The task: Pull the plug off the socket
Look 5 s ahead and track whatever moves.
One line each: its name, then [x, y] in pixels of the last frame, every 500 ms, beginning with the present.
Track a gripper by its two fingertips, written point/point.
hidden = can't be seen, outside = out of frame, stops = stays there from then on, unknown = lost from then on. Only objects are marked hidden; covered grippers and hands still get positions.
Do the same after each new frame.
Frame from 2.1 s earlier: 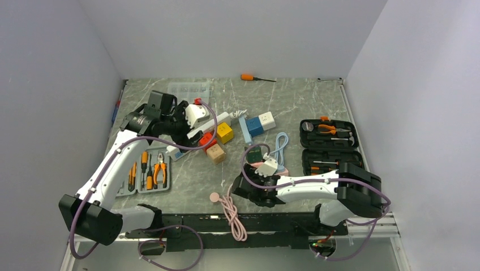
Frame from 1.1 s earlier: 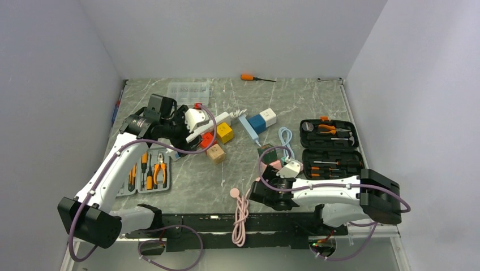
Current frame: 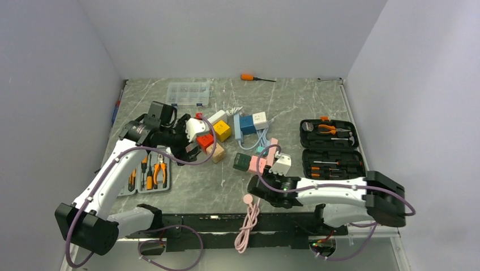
green and pink cube adapter: [250, 163] [250, 168] [250, 168] [249, 167] [249, 166] [247, 165] [248, 164] [247, 164] [244, 163] [238, 162] [228, 164]
robot's left gripper: [190, 138]/[197, 159] [233, 151]/[232, 174] [246, 158]/[245, 179] [252, 157]/[250, 179] [251, 157]/[251, 178] [252, 158]/[252, 179] [252, 159]/[252, 173] [252, 159]/[251, 173] [246, 156]/[244, 171] [245, 157]/[243, 172] [236, 155]/[235, 169]

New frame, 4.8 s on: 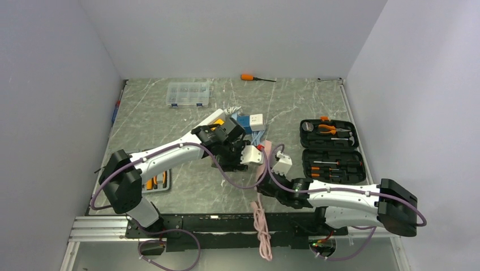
pink power strip: [264, 165] [271, 166] [273, 164] [274, 165] [269, 165] [268, 163] [265, 162] stops
green and pink cube adapter: [232, 162] [219, 170] [212, 180] stops
small teal plug: hidden [265, 156] [265, 153] [266, 155] [260, 154] [258, 152] [255, 153] hidden hidden hidden hidden
round light blue plug: [262, 146] [269, 148] [271, 145] [271, 147] [265, 146] hidden hidden hidden hidden hidden hidden
robot's left gripper: [238, 157]/[236, 171] [230, 162]/[228, 176] [221, 177]/[220, 190] [224, 173]/[222, 194] [242, 137]/[243, 160] [249, 142]/[248, 161] [254, 145]/[254, 162] [254, 146]/[254, 154] stops
robot's right gripper: [258, 183]/[263, 184] [267, 186]/[272, 187] [268, 182]/[273, 183] [270, 184]/[275, 185] [267, 183]/[273, 184] [264, 181]/[270, 181] [262, 179]/[268, 179] [261, 178]/[267, 178] [254, 173]/[268, 173] [255, 165]/[266, 166] [256, 164]/[262, 165]

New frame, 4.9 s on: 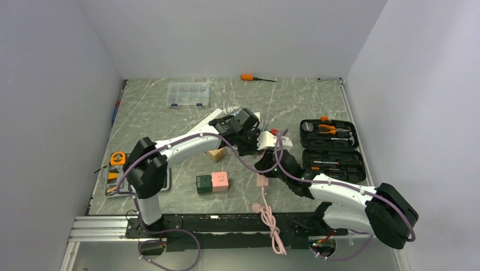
pink power strip: [262, 161] [260, 160] [259, 160] [259, 161] [261, 162] [259, 161] [273, 165] [276, 165] stops
robot's left gripper: [254, 148]/[254, 154] [252, 146]/[252, 152] [249, 145]/[248, 151] [249, 147]/[248, 153] [249, 149]/[248, 155] [244, 148]/[243, 153] [219, 130]/[219, 136] [224, 143]/[223, 150] [245, 170]/[242, 176] [239, 181]/[238, 186] [242, 165]/[240, 185]
robot's right gripper: [256, 164]/[261, 165] [255, 163]/[260, 163] [254, 163]/[259, 164] [254, 164]/[260, 166] [257, 167]/[262, 168] [255, 166]/[260, 167] [271, 171]/[277, 173] [271, 170]/[277, 171] [264, 166]/[270, 168] [270, 169]/[275, 170] [270, 170]/[276, 172]

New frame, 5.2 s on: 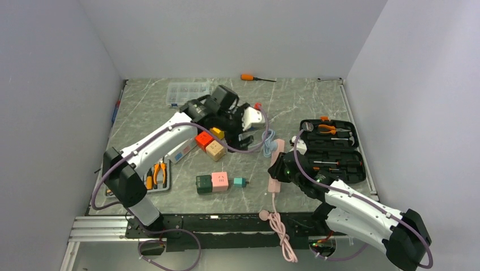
pink power strip: [276, 165] [272, 165] [270, 165] stops
round light blue plug: [272, 146] [267, 145] [263, 146] [262, 144] [263, 143] [262, 144] [260, 144] stops
robot's left gripper: [246, 130]/[248, 151] [254, 143]/[252, 159] [260, 142]/[257, 158] [262, 146]/[259, 161] [259, 150]/[259, 151] [258, 152]/[258, 152] [256, 151]/[256, 152] [255, 151]/[255, 152] stops
robot's right gripper: [270, 170]/[275, 171] [266, 170]/[271, 170] [262, 170]/[267, 169] [261, 169]/[266, 168] [262, 168]/[267, 168] [258, 163]/[267, 162] [258, 160]/[263, 160] stops

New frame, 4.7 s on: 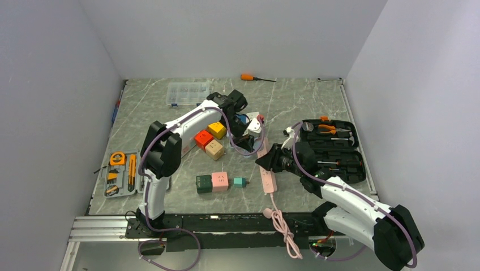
robot's left gripper: [253, 152]/[252, 152] [252, 151]/[252, 151] [250, 149]/[248, 151] [245, 146]/[237, 161] [244, 137]/[235, 153] [249, 137]/[235, 155] [254, 144]/[240, 159] [254, 145]/[247, 153] [255, 145]/[245, 158] [256, 144]/[250, 151] [255, 149]/[251, 154]
robot's right gripper: [258, 160]/[262, 160] [258, 160]/[262, 160] [258, 157]/[262, 156] [256, 156]/[261, 155] [254, 158]/[258, 156] [254, 159]/[258, 156] [254, 158]/[258, 155] [254, 155]/[258, 152] stops

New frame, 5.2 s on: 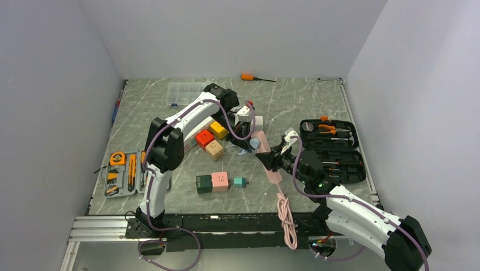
pink power strip: [268, 157] [266, 159] [264, 161] [263, 161] [263, 161] [261, 161] [268, 157] [279, 150] [280, 137] [282, 130] [283, 134]
round light blue plug: [255, 143] [255, 145] [254, 146] [253, 146] [253, 146] [250, 147] [248, 154] [247, 163] [248, 144] [250, 130] [255, 128]
robot's left gripper: [254, 151]/[253, 152] [253, 153]/[253, 154] [252, 154]/[252, 154] [251, 153]/[251, 154] [251, 153]/[250, 154] [249, 153]/[248, 153] [247, 155]/[246, 156] [243, 169]/[243, 170] [247, 145]/[246, 146] [245, 136]/[245, 136] [249, 132]/[249, 133]
robot's right gripper: [256, 153]/[261, 150] [252, 151]/[257, 147] [250, 153]/[256, 148] [248, 154]/[255, 148] [249, 154]/[253, 150] [249, 153]/[253, 149] [248, 154]/[252, 151] [270, 141]/[276, 140] [273, 126]/[279, 125] [276, 122]/[282, 122] [276, 123]/[291, 125]

